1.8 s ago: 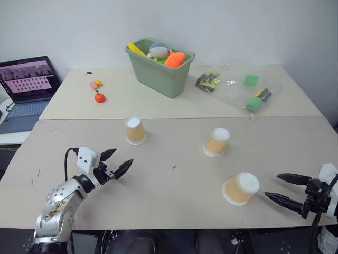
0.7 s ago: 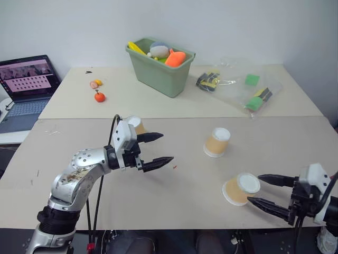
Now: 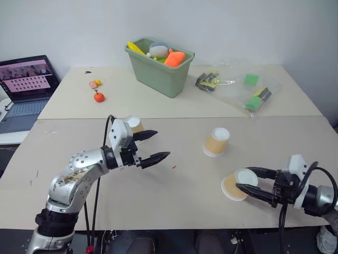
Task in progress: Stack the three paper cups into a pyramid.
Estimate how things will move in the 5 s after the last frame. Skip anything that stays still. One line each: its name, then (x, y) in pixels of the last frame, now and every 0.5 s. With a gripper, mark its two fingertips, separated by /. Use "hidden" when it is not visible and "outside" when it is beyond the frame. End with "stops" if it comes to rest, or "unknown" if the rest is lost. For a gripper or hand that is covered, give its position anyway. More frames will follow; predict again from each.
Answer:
tan paper cup: (239, 185) (200, 171) (175, 160) (166, 158) (163, 158) (163, 158) (162, 158) stops
tan paper cup: (217, 142) (216, 142) (215, 141) (214, 141) (213, 141) (213, 141) (211, 141) (210, 141) (207, 140) (204, 138) (195, 152)
tan paper cup: (135, 131) (134, 131) (132, 131) (131, 131) (130, 131) (130, 131) stops
left gripper: (158, 132)/(171, 152) (137, 142)/(153, 159) (118, 140)/(138, 154) (118, 134)/(138, 147) (128, 128)/(147, 142) (136, 132)/(152, 150) (141, 143)/(154, 165) (143, 145)/(156, 167) (140, 143)/(154, 163) (127, 147)/(144, 164) (125, 152)/(143, 168)
right gripper: (243, 168)/(236, 184) (205, 153)/(197, 170) (178, 142)/(171, 160) (165, 139)/(159, 157) (171, 131)/(164, 148) (230, 115)/(221, 131) (242, 128)/(230, 141) (228, 131)/(216, 144) (214, 128)/(203, 141) (208, 125)/(197, 138) (200, 138)/(192, 155)

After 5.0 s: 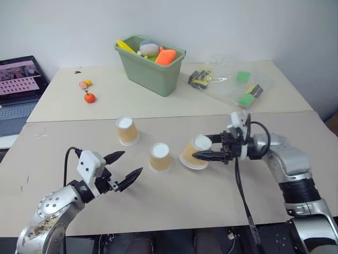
tan paper cup: (195, 152) (188, 155) (181, 159) (180, 156) stops
tan paper cup: (127, 131) (127, 131) (127, 131) (127, 131) (127, 131) (128, 131) (128, 131) (128, 131) (131, 131) (138, 118) (154, 114)
left gripper: (125, 152)/(143, 168) (125, 150)/(143, 165) (125, 148)/(143, 163) (126, 144)/(145, 159) (115, 140)/(134, 151) (100, 134)/(121, 140) (108, 127)/(128, 134) (117, 121)/(136, 128) (125, 118)/(141, 124) (135, 103)/(150, 113) (154, 95)/(167, 111)
right gripper: (200, 138)/(192, 155) (192, 141)/(185, 159) (185, 144)/(179, 163) (188, 141)/(184, 159) (199, 135)/(196, 151) (213, 129)/(207, 144) (213, 129)/(205, 144) (215, 128)/(206, 143) stops

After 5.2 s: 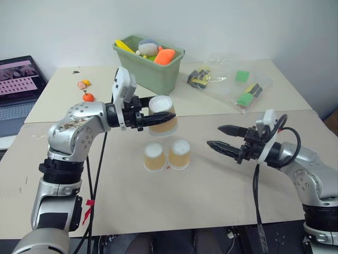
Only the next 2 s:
tan paper cup: (162, 116) (167, 129) (169, 134) (168, 136) (168, 139)
left gripper: (163, 97)/(176, 115) (170, 110)/(181, 128) (171, 116)/(183, 134) (171, 115)/(182, 133) (171, 104)/(181, 125)

